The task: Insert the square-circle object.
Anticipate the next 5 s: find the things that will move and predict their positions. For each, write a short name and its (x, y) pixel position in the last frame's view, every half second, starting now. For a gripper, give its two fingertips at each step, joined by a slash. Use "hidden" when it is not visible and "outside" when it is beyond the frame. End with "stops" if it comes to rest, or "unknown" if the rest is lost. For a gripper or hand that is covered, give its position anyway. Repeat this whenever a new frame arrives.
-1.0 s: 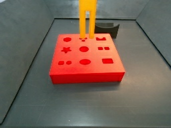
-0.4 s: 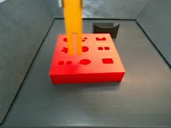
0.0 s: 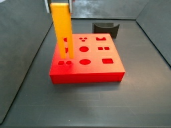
yellow two-pronged peg: (63, 29) (64, 33) (63, 36) (61, 36) (60, 38) (59, 42) (59, 46) (59, 51) (60, 55) (61, 56) (60, 57)
red block with shaped holes: (86, 57) (86, 57) (86, 57) (86, 57) (86, 57) (85, 57) (84, 58) (83, 58) (83, 60) stops
gripper: (69, 12)/(53, 12) (69, 15)/(53, 16) (68, 18)/(52, 19) (66, 19)/(50, 20) (65, 21)/(49, 21) (64, 23)/(49, 24) (70, 28)/(54, 28) (65, 37)/(51, 36) (66, 42)/(52, 41) (66, 44)/(52, 42) (66, 44)/(52, 43)

